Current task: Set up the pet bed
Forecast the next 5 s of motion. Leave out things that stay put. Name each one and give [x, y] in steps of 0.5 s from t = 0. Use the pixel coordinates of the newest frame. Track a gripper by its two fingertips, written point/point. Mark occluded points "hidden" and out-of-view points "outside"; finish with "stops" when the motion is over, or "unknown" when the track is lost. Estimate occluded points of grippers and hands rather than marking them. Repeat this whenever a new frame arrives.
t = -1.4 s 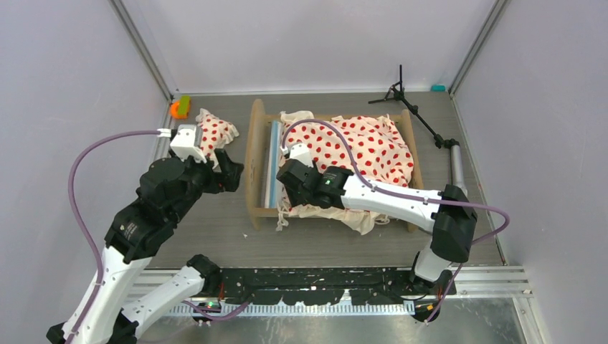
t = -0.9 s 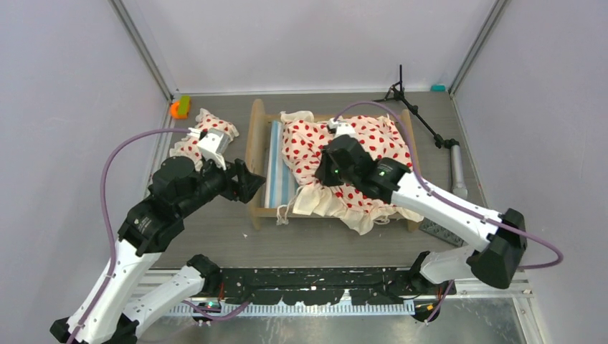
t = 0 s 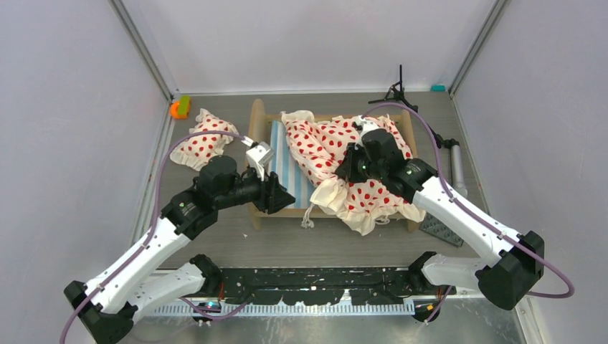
robot's left gripper: [287, 192]/[295, 199] [307, 198]/[312, 202] [311, 205]/[316, 207] [311, 199]/[315, 201] [313, 206]/[320, 208] [315, 205]/[322, 207] [317, 206]/[321, 207] [313, 197]/[315, 198] [305, 182]/[306, 182] [302, 182]/[303, 183] [289, 198]/[290, 199]
robot's right gripper: [338, 172]/[339, 172] [344, 172]/[344, 172] [345, 172]/[345, 172] [344, 173]/[345, 173] [343, 173]/[344, 173] [343, 173]/[343, 173] [342, 174]/[343, 174] [343, 174]/[343, 174] [341, 174]/[348, 174] [344, 164]/[354, 163] [319, 190]/[326, 187]

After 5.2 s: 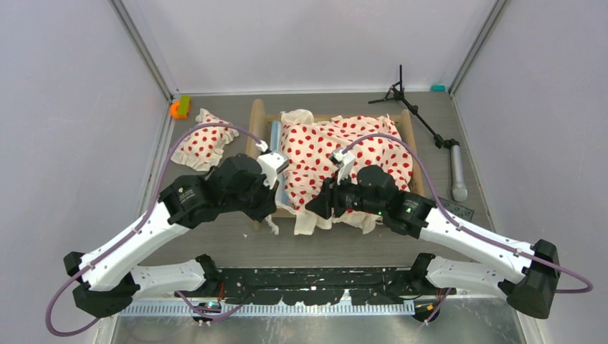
robot's left gripper: [275, 208]/[276, 208] [263, 231]/[264, 232] [263, 235]/[264, 236] [264, 235]/[265, 236] [264, 235]/[265, 236] [264, 235]/[265, 236] [264, 236]/[266, 236] [265, 236]/[266, 236] [265, 236]/[266, 236] [265, 236]/[267, 237] [260, 232]/[270, 239]
robot's right gripper: [307, 205]/[314, 199] [299, 211]/[305, 199] [296, 227]/[296, 212] [298, 240]/[293, 225] [296, 241]/[291, 226] [294, 240]/[289, 225] [292, 238]/[287, 223] [291, 238]/[286, 223] [290, 240]/[285, 226] [281, 242]/[275, 229] [277, 238]/[277, 238]

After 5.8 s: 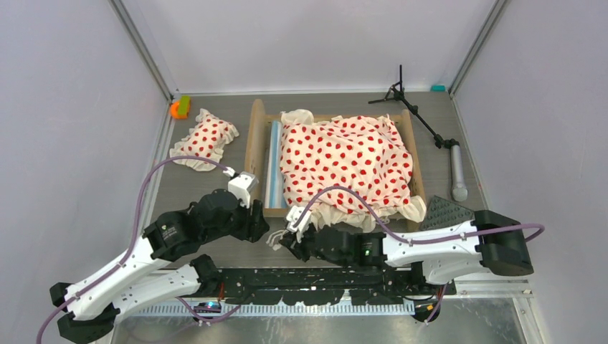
robot's left gripper: [255, 221]/[269, 226] [249, 216]/[267, 223] [248, 216]/[267, 224] [248, 217]/[267, 225] [248, 217]/[267, 225] [253, 216]/[272, 225] [270, 213]/[286, 223] [276, 222]/[289, 231] [283, 226]/[298, 239] [291, 227]/[310, 238] [300, 227]/[313, 232]
robot's right gripper: [281, 238]/[283, 234] [299, 223]/[309, 220] [305, 220]/[316, 219] [302, 222]/[312, 221] [305, 223]/[310, 223] [309, 223]/[310, 223] [314, 225]/[315, 225] [320, 225]/[320, 225] stops

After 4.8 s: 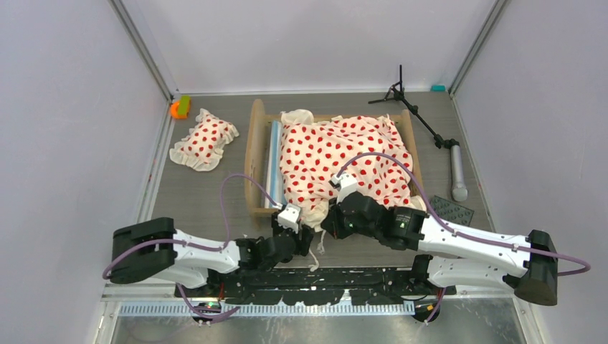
robot's left gripper: [295, 225]/[313, 233] [310, 229]/[311, 229] [299, 213]/[300, 214] [287, 201]/[288, 202] [283, 185]/[284, 186] [287, 174]/[287, 175] [287, 171]/[288, 172] [280, 168]/[281, 169] [268, 167]/[269, 168] [264, 174]/[265, 175] [267, 185]/[268, 187]
robot's right gripper: [324, 224]/[324, 224] [327, 225]/[327, 225] [329, 227]/[330, 227] [318, 232]/[325, 228] [317, 220]/[324, 217] [320, 224]/[331, 218] [341, 213]/[352, 206] [322, 218]/[331, 212] [318, 223]/[328, 217] stops

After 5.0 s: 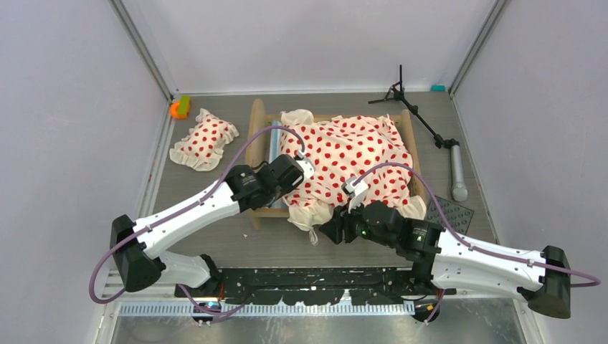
robot's left gripper: [266, 186]/[267, 188] [260, 187]/[269, 197] [232, 152]/[259, 165] [233, 165]/[259, 173] [245, 177]/[254, 179] [250, 177]/[253, 177] stops
robot's right gripper: [320, 227]/[329, 221] [321, 228]/[330, 222] [318, 218]/[328, 211] [280, 256]/[290, 242] [274, 257]/[286, 246] [270, 236]/[284, 230] [264, 224]/[279, 220] [262, 215]/[273, 213] [265, 221]/[265, 221] [266, 251]/[266, 251] [258, 268]/[258, 268]

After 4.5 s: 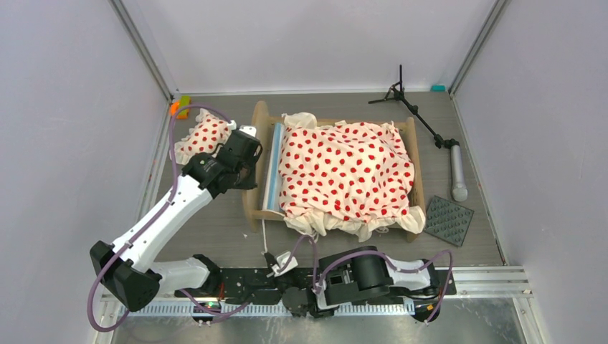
large red polka-dot cushion with ties: [348, 176] [347, 176] [345, 176] [343, 177] [344, 177] [344, 175] [345, 169] [347, 152] stops
wooden pet bed with blue striped base: [334, 170] [334, 170] [334, 170] [335, 170] [335, 171] [336, 169] [337, 163] [338, 146] stops
robot's left gripper: [250, 181]/[253, 182] [250, 181]/[253, 182] [250, 181]/[254, 181] [249, 181]/[256, 181] [239, 177]/[260, 179] [232, 187]/[253, 188] [243, 181]/[262, 184] [241, 172]/[260, 174] [224, 169]/[246, 169] [209, 177]/[232, 176] [210, 180]/[233, 180]
robot's right gripper: [265, 253]/[265, 253] [257, 269]/[257, 269] [254, 281]/[254, 281] [263, 286]/[263, 286] [265, 293]/[276, 280] [306, 238]/[311, 236] [328, 213]/[334, 212] [320, 198]/[327, 196] [266, 233]/[278, 225] [265, 218]/[278, 210] [264, 219]/[277, 210]

